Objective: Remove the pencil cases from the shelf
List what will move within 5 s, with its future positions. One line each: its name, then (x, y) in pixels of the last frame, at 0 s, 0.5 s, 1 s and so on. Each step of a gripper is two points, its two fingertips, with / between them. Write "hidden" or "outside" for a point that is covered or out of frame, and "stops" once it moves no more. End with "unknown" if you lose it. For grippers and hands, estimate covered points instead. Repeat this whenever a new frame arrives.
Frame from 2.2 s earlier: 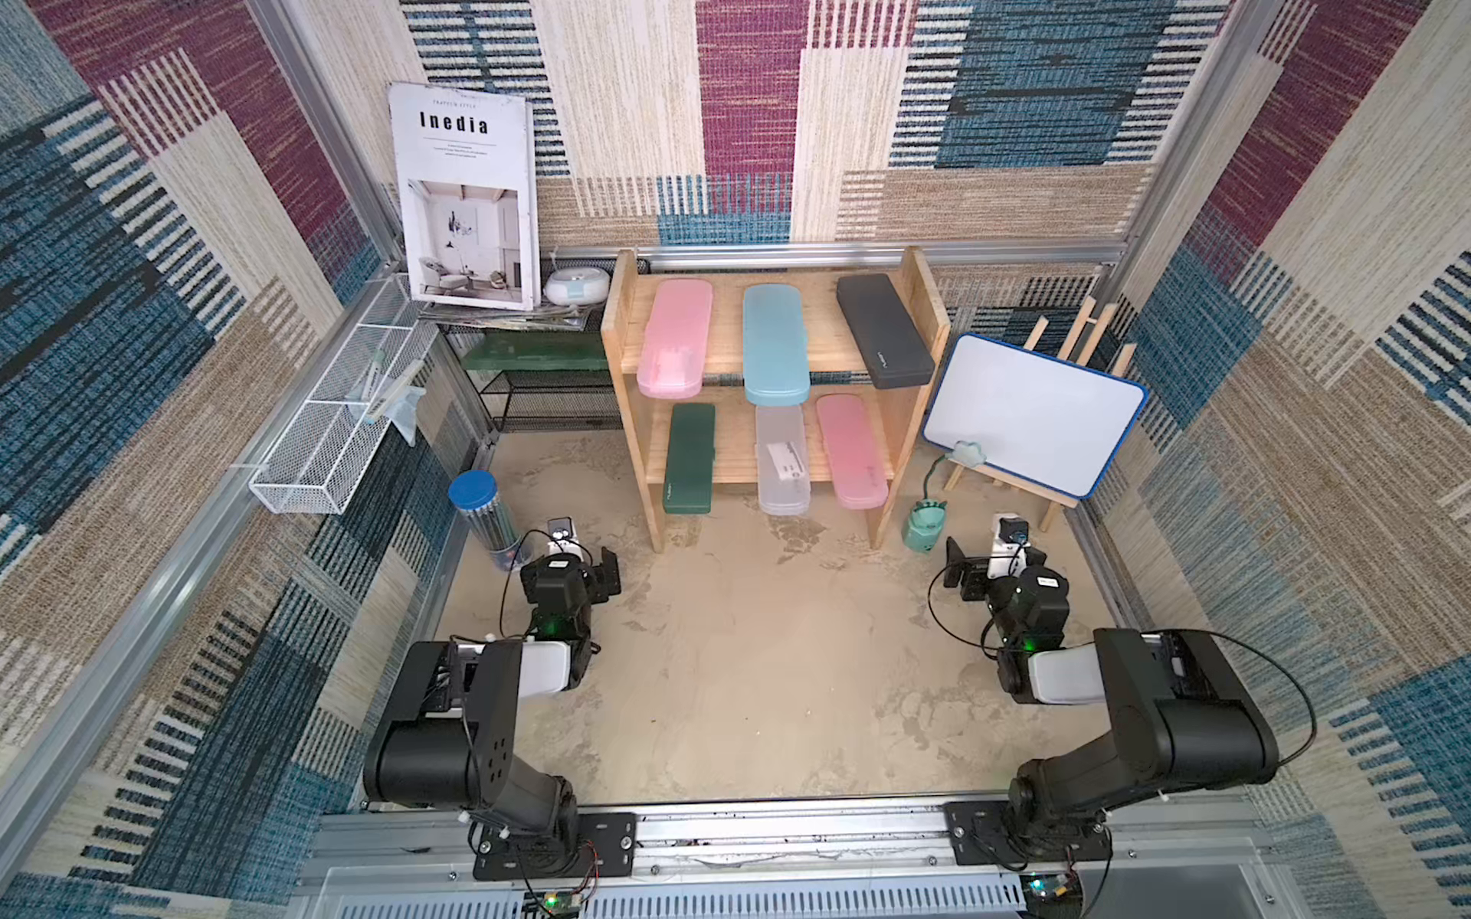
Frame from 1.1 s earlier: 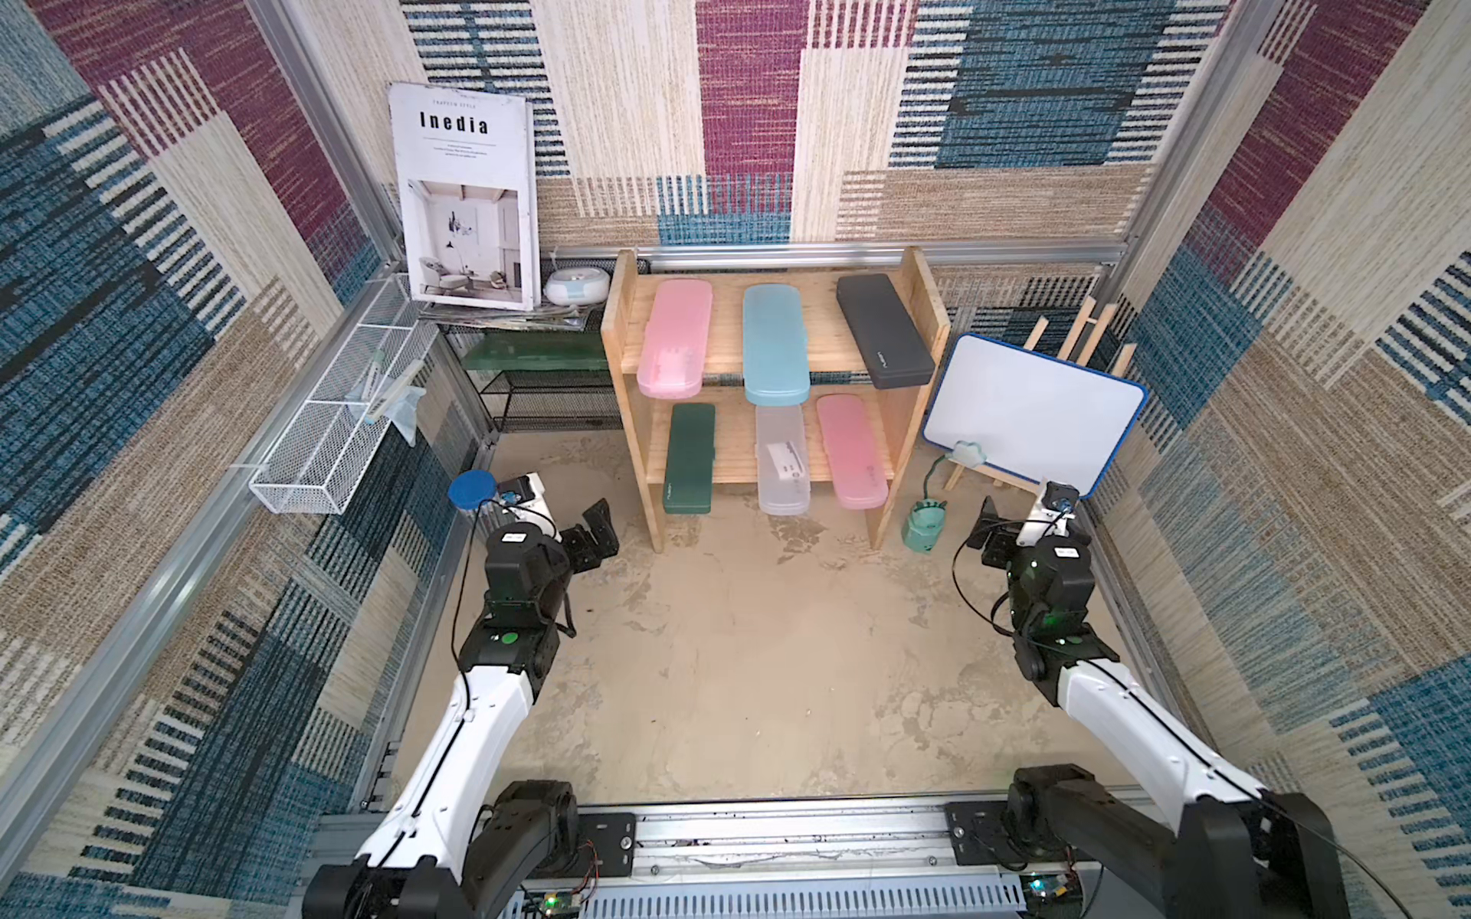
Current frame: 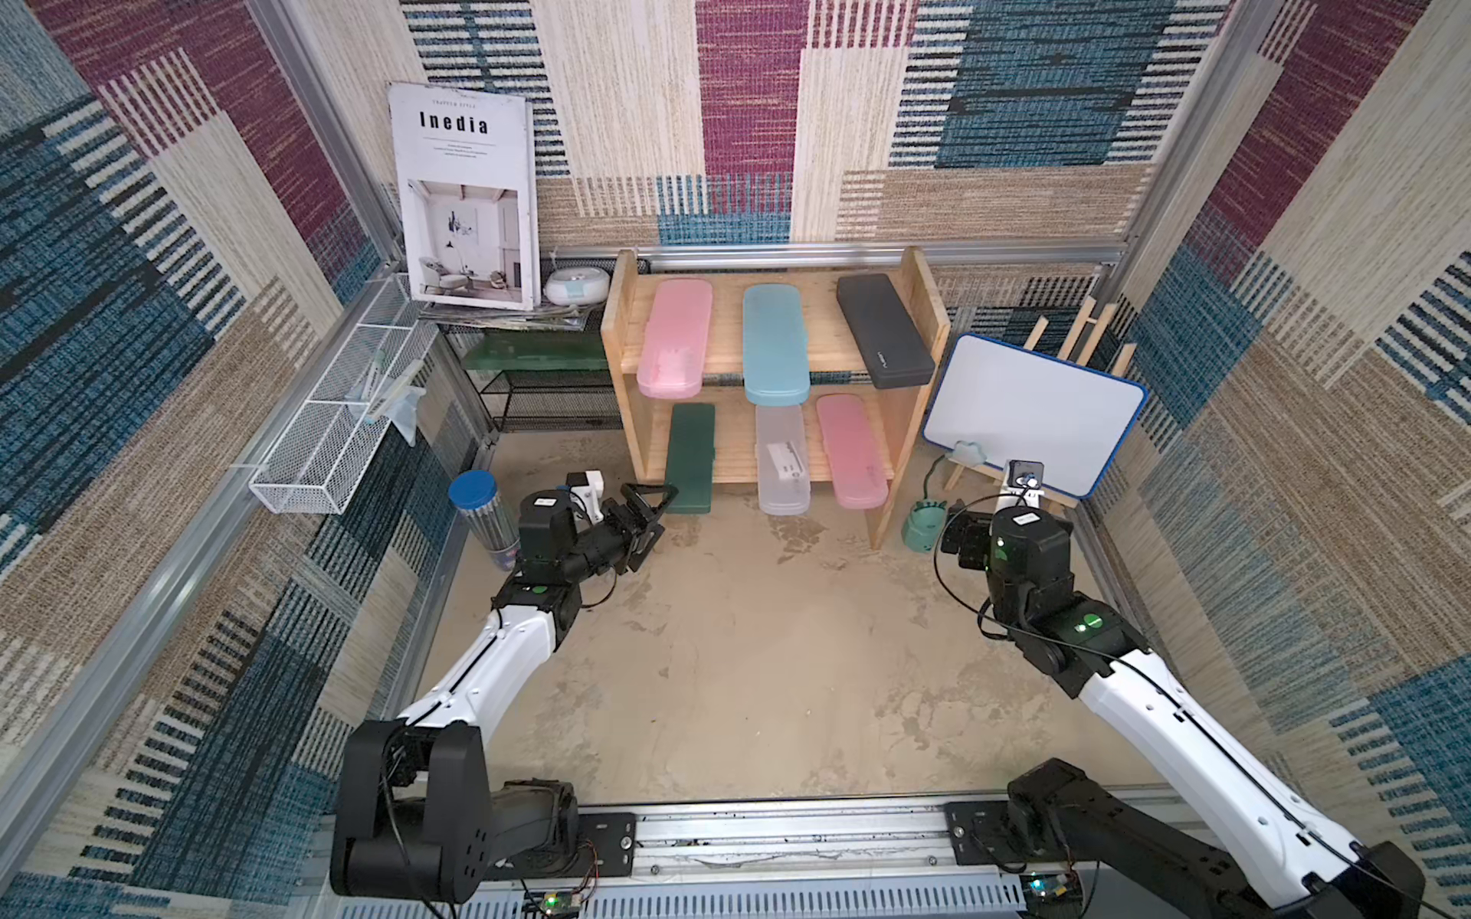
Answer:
dark green pencil case: (690, 457) (691, 458) (691, 473) (673, 517) (648, 551) (643, 552) (650, 557) (742, 610) (908, 647) (940, 623) (939, 627)
robot's left gripper: (662, 527)/(676, 492) (679, 496)/(685, 478) (679, 505)/(684, 494) (655, 579)/(667, 581) (628, 601)/(643, 603) (625, 602)/(640, 603) (625, 604)/(640, 605) (586, 601)/(627, 597) stops
robot's right gripper: (960, 503)/(1034, 512) (946, 501)/(1017, 507) (937, 503)/(1010, 506) (821, 487)/(885, 480) (679, 518)/(731, 509) (621, 548)/(673, 538) (618, 558)/(659, 550) (705, 600)/(747, 584) (892, 651)/(940, 655) (912, 610)/(962, 612) (911, 622)/(956, 622)

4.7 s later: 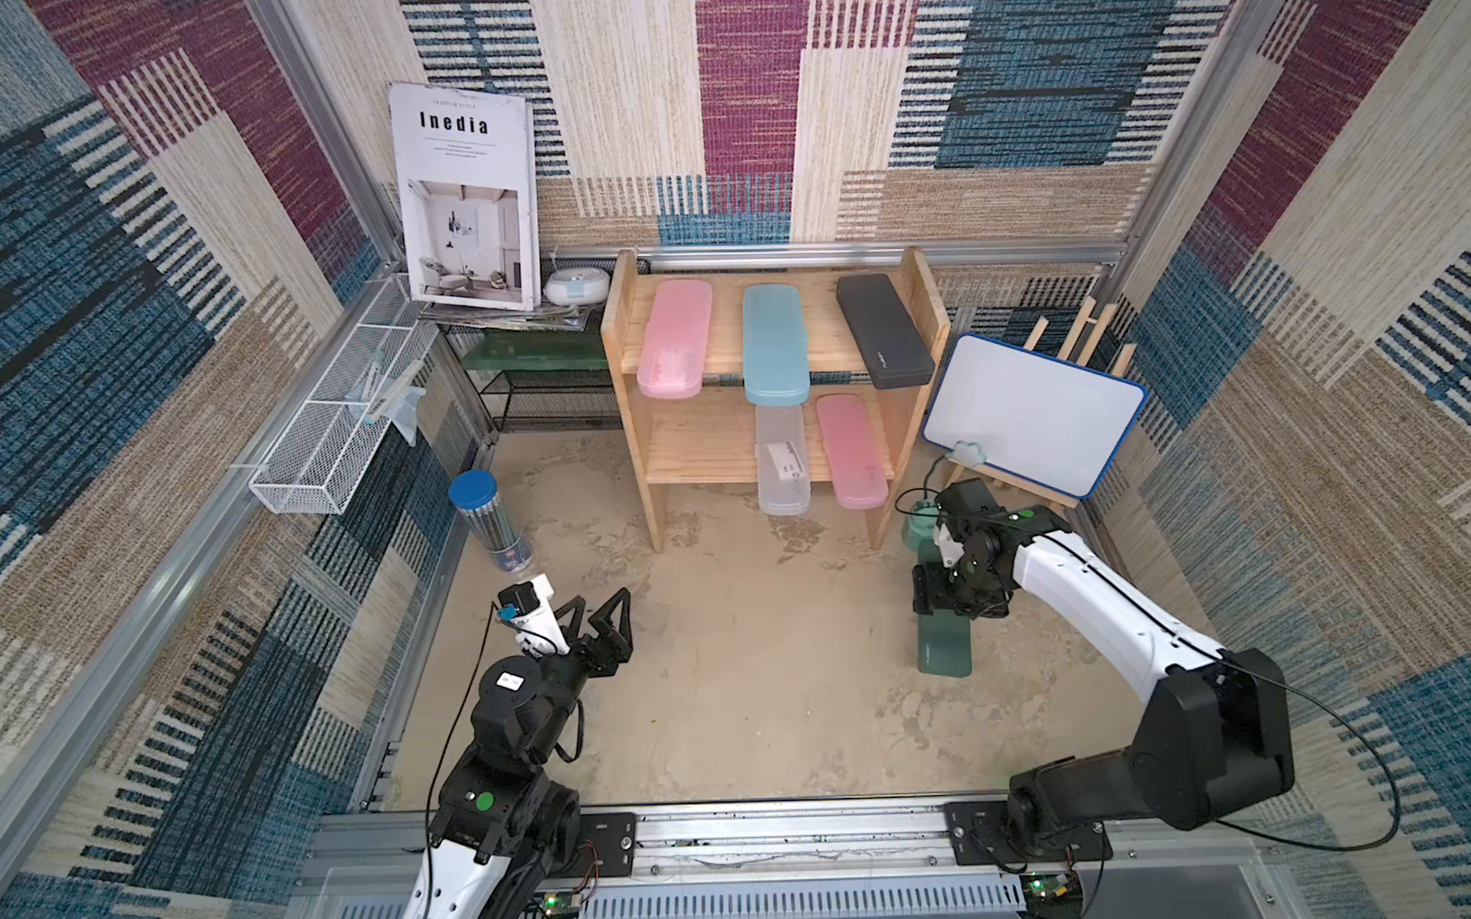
dark green pencil case: (940, 609) (938, 639) stops
translucent white pencil case: (781, 457) (781, 457) (781, 457) (781, 457) (781, 457) (781, 457) (780, 485) (783, 601) (789, 663) stops
robot's left gripper: (583, 599)/(626, 592) (582, 601)/(626, 593) (582, 602)/(626, 594) (655, 555)/(693, 547) (745, 520)/(774, 501) (775, 503)/(790, 488) (771, 507)/(778, 501) (727, 574)/(740, 576) (669, 599)/(700, 604) (740, 623)/(781, 647) (776, 642)/(824, 682)
robot's right gripper: (916, 608)/(965, 609) (913, 641)/(958, 640) (903, 633)/(961, 631) (934, 542)/(999, 548) (934, 518)/(998, 522) (935, 520)/(1000, 521) (934, 518)/(998, 519) (836, 535)/(885, 532) (790, 546)/(840, 551) (864, 530)/(924, 544) (883, 523)/(942, 538)

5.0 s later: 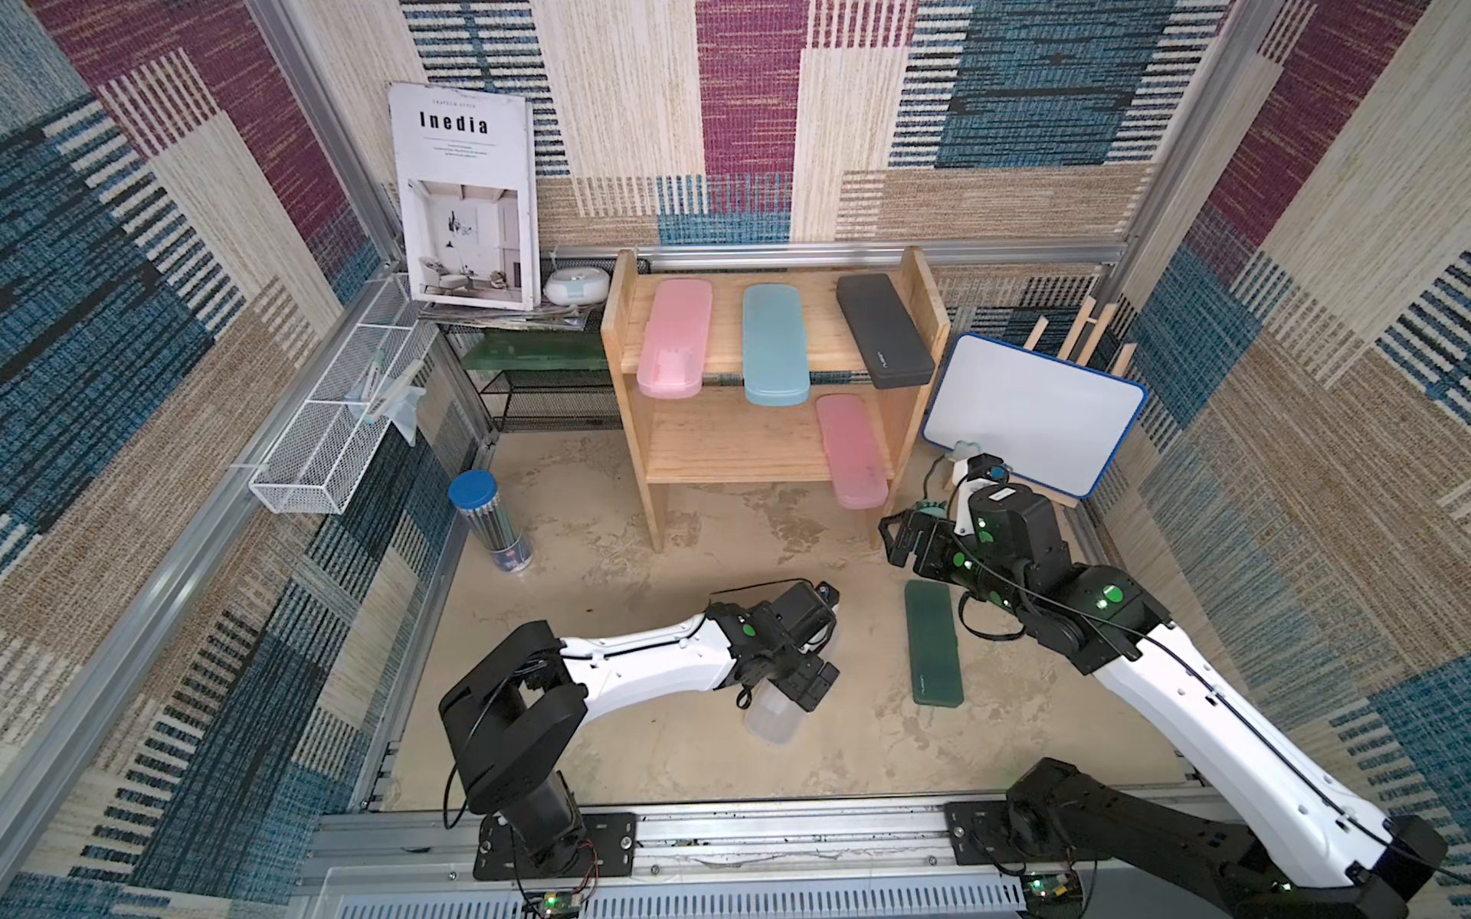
translucent white pencil case: (793, 673) (788, 671) (786, 671) (779, 674) (779, 675) (779, 675) (778, 675) (780, 659) (800, 601) stops
robot's left gripper: (776, 642)/(824, 682) (778, 650)/(825, 691) (778, 652)/(810, 678) (778, 643)/(802, 662) (767, 619)/(806, 643) (757, 639)/(807, 675) (762, 657)/(806, 691) (766, 644)/(806, 672) (799, 588)/(818, 610) stops
robot's right gripper: (883, 523)/(942, 538) (880, 535)/(939, 549) (879, 538)/(937, 551) (867, 538)/(925, 551) (860, 538)/(914, 549) (858, 548)/(911, 558) (856, 555)/(909, 565) (855, 548)/(907, 556) (835, 558)/(855, 532) (801, 572)/(810, 541) (792, 577)/(797, 555)

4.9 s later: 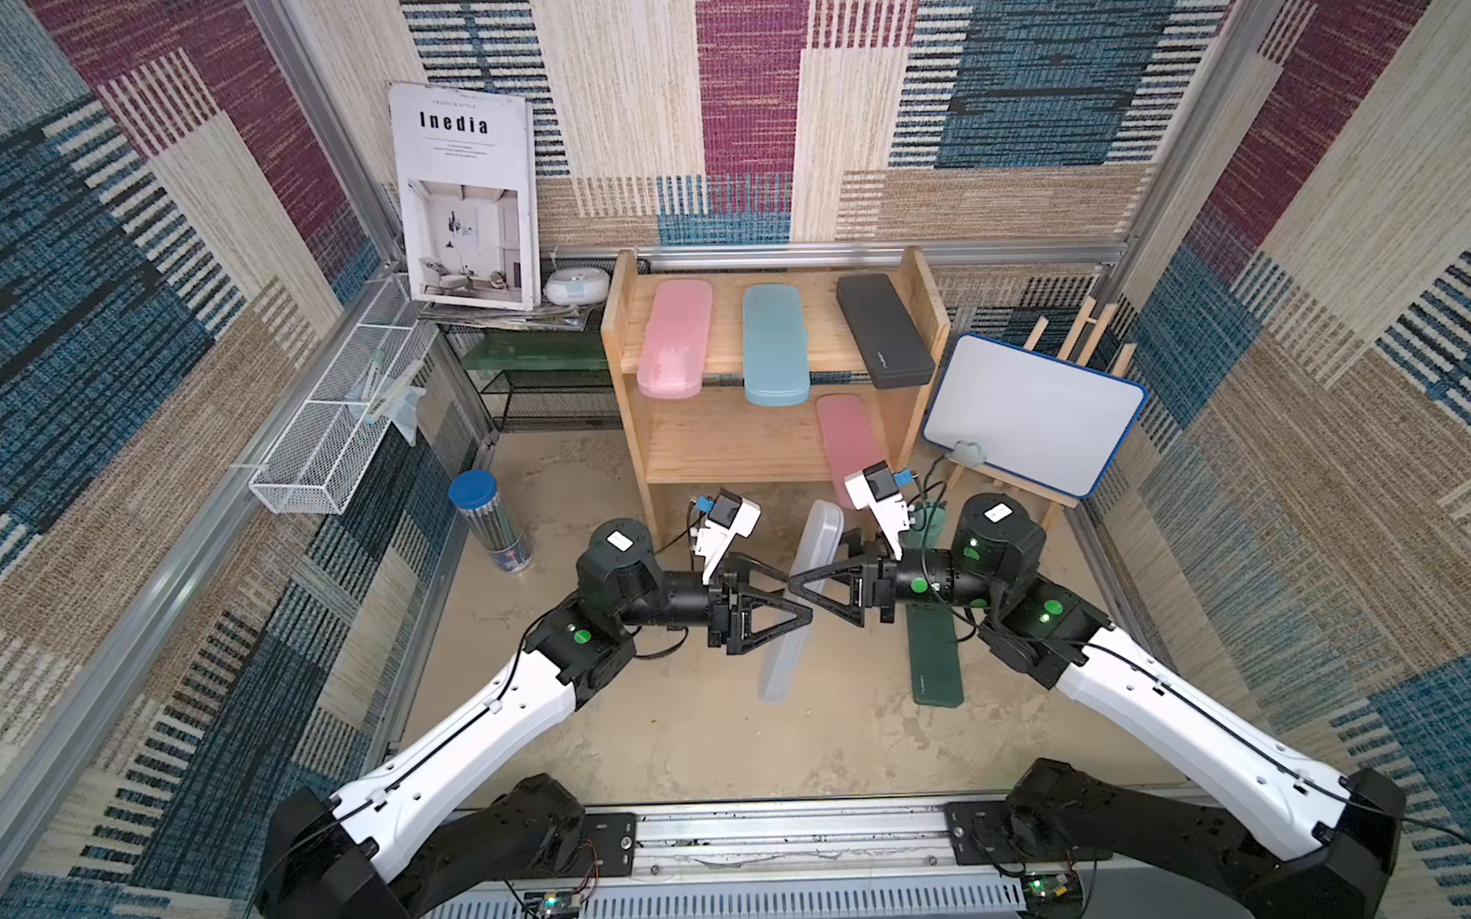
translucent white pencil case: (802, 602) (825, 636) (850, 675) (852, 675) (849, 665) (864, 669) (878, 673) (887, 675) (887, 675) (881, 666) (875, 653)
robot's left gripper: (800, 588)/(808, 616) (776, 573)/(800, 601) (692, 594)/(744, 608) (685, 603)/(738, 618) stops
robot's right gripper: (791, 579)/(796, 555) (796, 562)/(810, 543) (828, 657)/(870, 658) (815, 638)/(873, 637) (833, 649)/(851, 647) (829, 653)/(832, 653) (802, 638)/(835, 635) (844, 661)/(903, 659) (857, 677)/(918, 681) (860, 676)/(908, 678) (849, 656)/(898, 654)

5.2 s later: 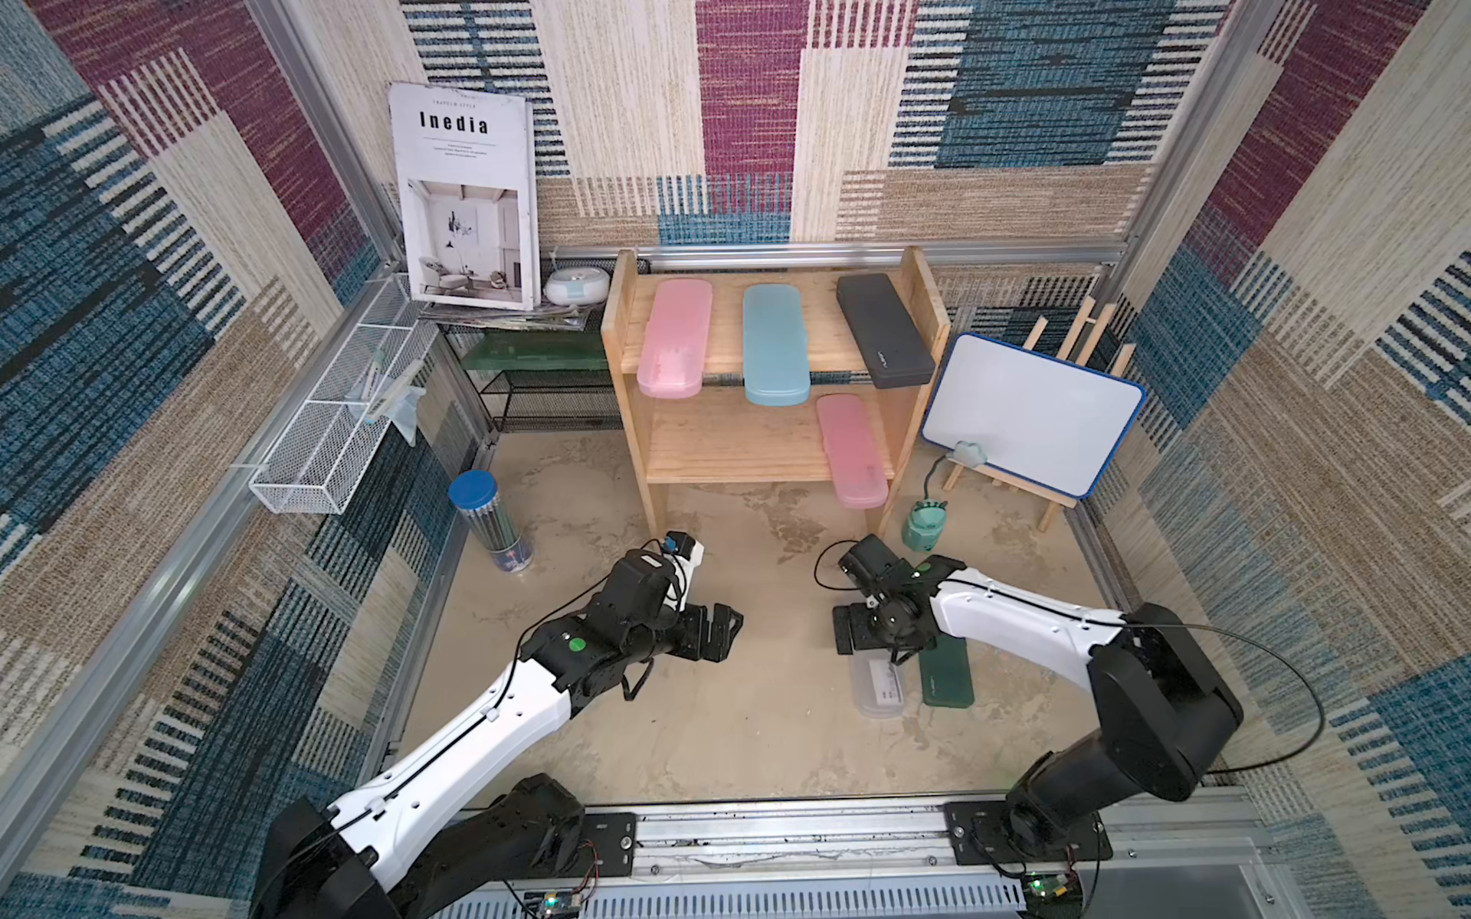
rose pink pencil case: (853, 450) (853, 450) (853, 450) (853, 449) (850, 452) (834, 471) (802, 531) (793, 540) (788, 545) (799, 571) (821, 641)
robot's left gripper: (686, 609)/(741, 621) (764, 553)/(803, 549) (829, 519)/(860, 501) (849, 504)/(870, 487) (857, 501)/(866, 493) (837, 529)/(845, 526) (793, 597)/(803, 599) (781, 604)/(792, 606) (776, 608)/(789, 611) (720, 592)/(765, 597) (667, 605)/(718, 603)
robot's right gripper: (842, 641)/(901, 637) (868, 574)/(931, 573) (902, 555)/(969, 559) (915, 560)/(984, 563) (916, 566)/(986, 568) (896, 554)/(961, 556) (818, 520)/(867, 527) (773, 525)/(818, 530) (765, 538)/(802, 542) (779, 566)/(819, 567) (787, 630)/(831, 633)

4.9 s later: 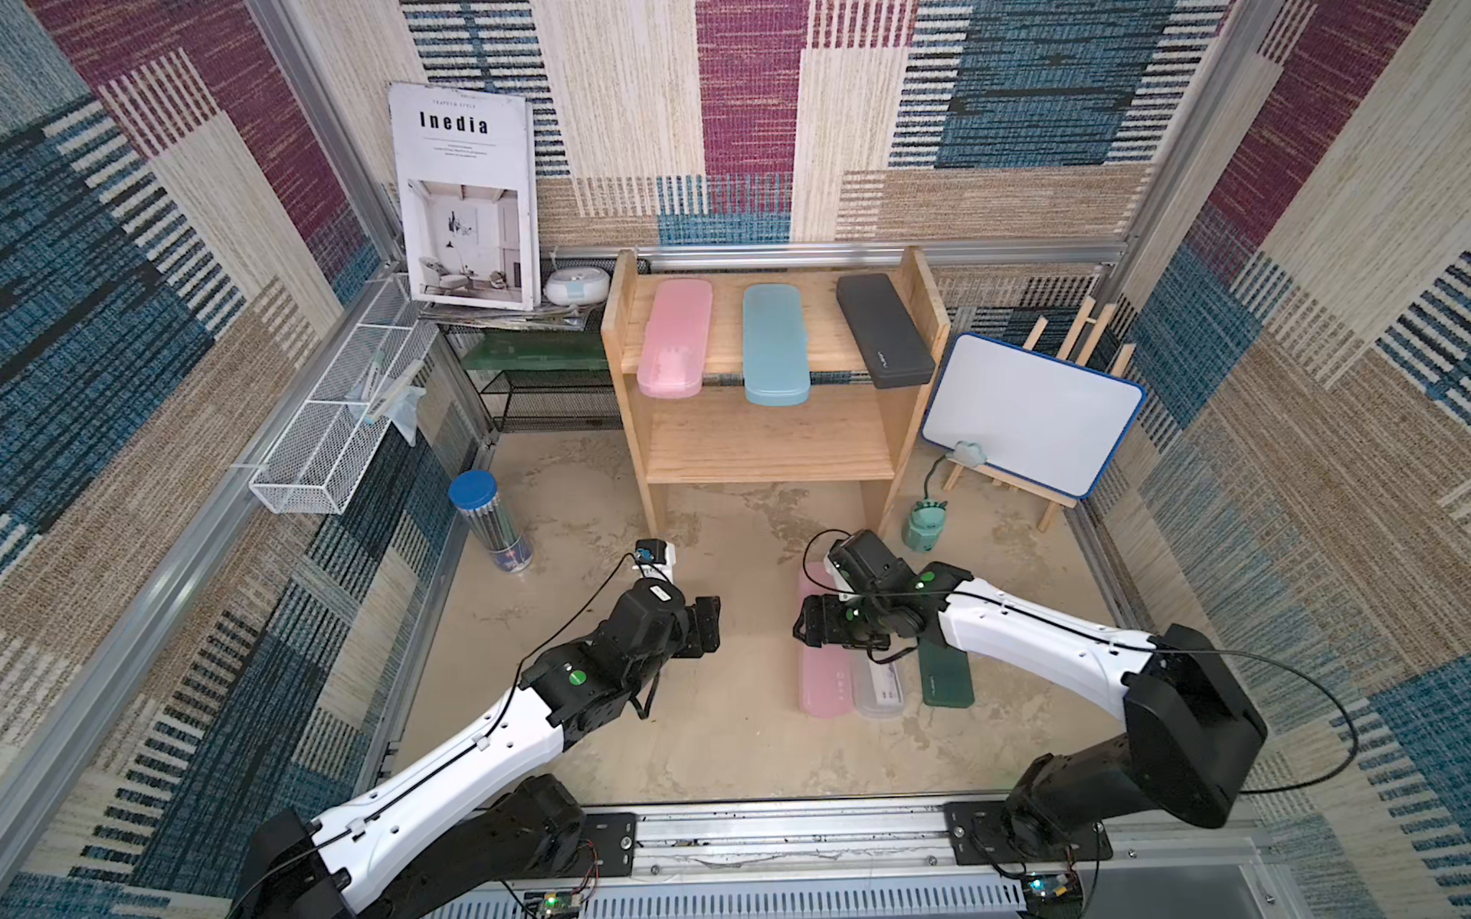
light pink pencil case: (676, 338) (676, 338) (676, 338) (676, 338) (676, 338) (676, 338) (674, 326) (653, 342) (628, 400) (600, 448) (584, 464)
robot's left gripper: (667, 603)/(718, 601) (662, 612)/(713, 609) (657, 603)/(711, 600) (641, 507)/(685, 497) (631, 417)/(652, 385) (640, 390)/(648, 357) (654, 380)/(657, 369) (635, 404)/(640, 396) (600, 483)/(614, 487) (572, 528)/(588, 533) (561, 540)/(578, 543)
robot's right gripper: (796, 632)/(840, 635) (780, 639)/(824, 641) (772, 624)/(828, 624) (809, 580)/(866, 580) (816, 572)/(875, 571) (814, 571)/(873, 568) (815, 572)/(875, 570) (823, 538)/(884, 537) (729, 452)/(787, 437) (581, 446)/(632, 430) (560, 463)/(615, 450)

